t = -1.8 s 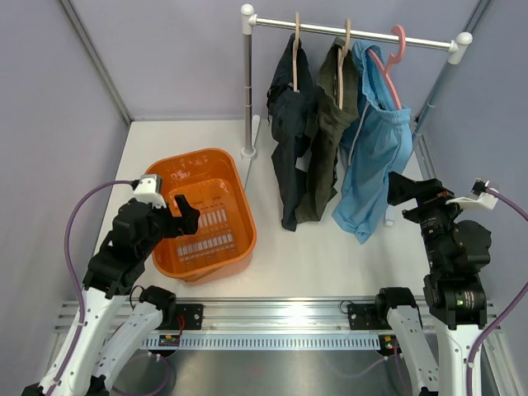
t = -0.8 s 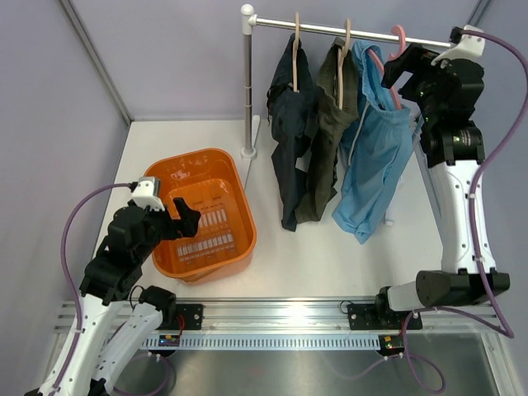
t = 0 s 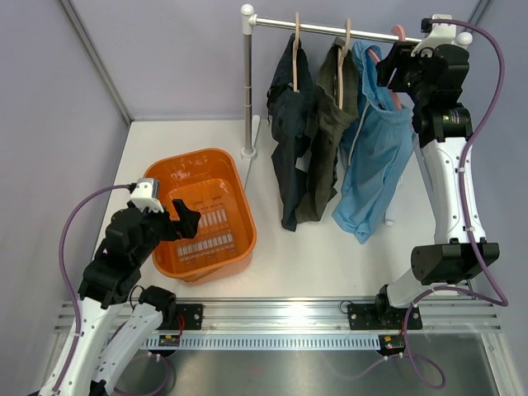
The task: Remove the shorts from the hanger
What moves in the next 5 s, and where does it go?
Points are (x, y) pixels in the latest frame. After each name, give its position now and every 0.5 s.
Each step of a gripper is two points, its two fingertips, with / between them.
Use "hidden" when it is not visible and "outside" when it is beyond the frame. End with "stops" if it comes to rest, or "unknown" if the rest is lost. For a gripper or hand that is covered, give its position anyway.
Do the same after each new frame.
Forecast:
light blue shorts: (374, 147) (373, 146) (372, 145) (375, 143) (379, 181) (369, 240) (358, 259) (351, 258) stops
pink hanger: (387, 85) (389, 84) (392, 84) (402, 84) (409, 130) (383, 194) (356, 213) (343, 207) (345, 202) stops
olive green shorts: (328, 132) (328, 132) (328, 132) (328, 132) (328, 132) (326, 132) (322, 132) stops
beige hanger: (341, 82) (341, 82) (341, 82) (341, 82) (341, 82) (338, 82) (333, 83) stops
robot's left gripper: (170, 213)/(199, 213) (170, 213)/(199, 213) (170, 213)/(199, 213) (170, 213)/(199, 213) (170, 213)/(199, 213) (194, 210)/(219, 216) (252, 215)/(271, 229) (284, 202)/(309, 212) (289, 195)/(315, 201) (295, 194)/(320, 200) (294, 194)/(320, 200)
robot's right gripper: (379, 65)/(400, 66) (375, 72)/(392, 73) (383, 75)/(383, 75) (396, 73)/(396, 73) (407, 108)/(407, 108) (373, 202)/(373, 202) (341, 221)/(341, 221) (335, 210)/(335, 210) (335, 204)/(335, 204) stops

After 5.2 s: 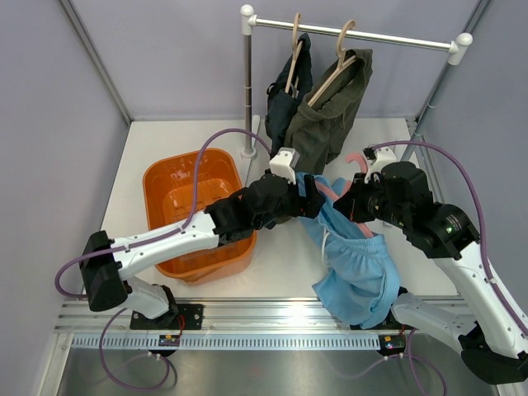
light blue shorts: (353, 256) (354, 256) (353, 247) (358, 251) (360, 259) (362, 267) (357, 277) (277, 223) (196, 168) (213, 207) (218, 225)
pink hanger: (346, 202) (347, 200) (351, 193) (357, 196) (364, 190) (370, 181) (374, 171) (383, 162) (393, 153) (388, 165) (395, 159)
robot's left gripper: (299, 193)/(324, 198) (311, 193)/(320, 195) (305, 171)/(305, 171) (305, 170)/(305, 170) (305, 175)/(305, 175) (308, 185)/(308, 185) (330, 272)/(330, 272) (263, 157)/(264, 157) (146, 78)/(146, 78) (194, 167)/(198, 167) (193, 201)/(225, 206)
robot's right gripper: (337, 204)/(337, 204) (339, 203)/(339, 203) (341, 197)/(341, 197) (351, 199)/(351, 199) (362, 205)/(362, 205) (368, 198)/(368, 198) (373, 154)/(373, 154) (391, 128)/(391, 128) (395, 136)/(395, 136) (389, 148)/(389, 148) (395, 138)/(395, 138)

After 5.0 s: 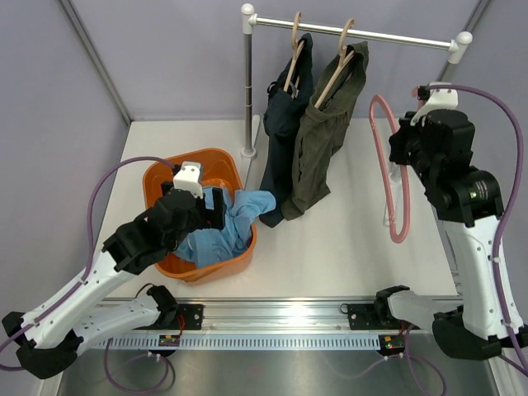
pink hanger: (395, 159) (398, 121) (397, 105) (394, 94) stops
robot's left gripper: (193, 201)/(225, 206) (192, 210)/(223, 217) (192, 221)/(221, 231) (198, 222)/(226, 234) (201, 224)/(228, 237) stops
robot's right gripper: (395, 138)/(395, 138) (399, 102)/(399, 102) (398, 87)/(398, 87) (392, 75)/(392, 75) (396, 81)/(398, 81) (398, 84)/(408, 85) (402, 79)/(419, 82) (321, 80)/(340, 82) (328, 64)/(349, 68) (324, 64)/(346, 68) (329, 64)/(346, 67)

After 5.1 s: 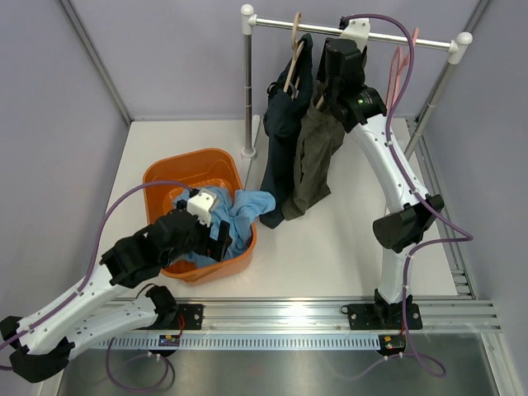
olive green shorts: (322, 133) (324, 132) (333, 136) (352, 156) (357, 213) (357, 231) (357, 232) (356, 231) (359, 234) (364, 237) (368, 240)
beige hanger: (332, 84) (336, 81) (351, 82) (369, 106) (361, 163) (357, 184) (358, 186) (361, 188) (368, 189) (375, 189) (382, 180)
robot's left gripper: (204, 225)/(231, 239) (204, 226)/(231, 241) (202, 225)/(230, 239) (212, 195)/(242, 210) (256, 174)/(285, 187) (303, 180)/(332, 192) (308, 168)/(330, 174) (324, 152)/(326, 153) (329, 154)/(331, 155) (333, 159)/(334, 159) (332, 160)/(333, 160)
robot's right gripper: (330, 64)/(346, 67) (340, 64)/(341, 64) (350, 63)/(351, 63) (361, 88)/(362, 88) (350, 160)/(351, 160) (345, 172)/(346, 172) (348, 175)/(349, 175) (353, 178)/(354, 178) (362, 182)/(363, 182) (374, 184)/(375, 184) (385, 179)/(385, 179)

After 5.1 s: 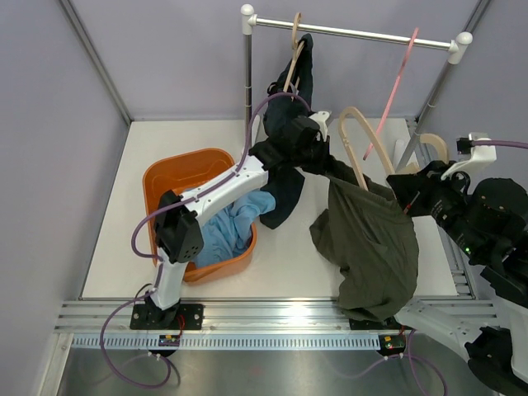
olive green shorts: (369, 241) (363, 243) (327, 259) (239, 226) (197, 192) (207, 223) (211, 229) stops
beige hanger: (384, 178) (378, 166) (370, 141) (368, 131) (368, 142) (367, 152) (367, 148) (366, 114) (356, 99) (353, 93) (353, 88)
robot's left gripper: (329, 166)/(330, 166) (321, 170)/(322, 171) (305, 274)/(305, 275) (208, 123)/(210, 125) (146, 77)/(148, 78) (200, 169)/(202, 169) (208, 192)/(229, 182) (206, 184)/(227, 181) (209, 194)/(231, 194) (211, 196)/(233, 197) (212, 197)/(234, 198)
robot's right gripper: (392, 176)/(392, 176) (392, 157)/(393, 157) (370, 122)/(371, 122) (371, 113)/(371, 113) (373, 123)/(374, 123) (370, 133)/(371, 133) (365, 130)/(366, 130) (367, 90)/(368, 90) (355, 80)/(355, 80) (359, 69)/(360, 69) (358, 61)/(358, 61)

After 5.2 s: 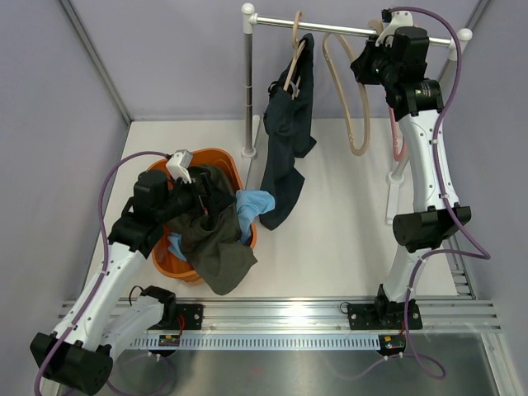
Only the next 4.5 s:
dark navy shorts: (287, 135) (287, 135) (287, 135) (287, 135) (287, 135) (289, 134) (293, 128) (300, 127) (307, 126) (314, 154)
beige hanger: (292, 72) (292, 72) (292, 72) (292, 72) (293, 72) (296, 71) (301, 67) (310, 65) (318, 63) (323, 93)
robot's right gripper: (355, 66)/(355, 66) (353, 70)/(361, 71) (359, 75)/(369, 77) (300, 64)/(314, 64) (280, 69)/(300, 71) (287, 62)/(303, 65) (297, 60)/(298, 60) (302, 59)/(302, 59) (317, 53)/(317, 53) (321, 81)/(321, 81)

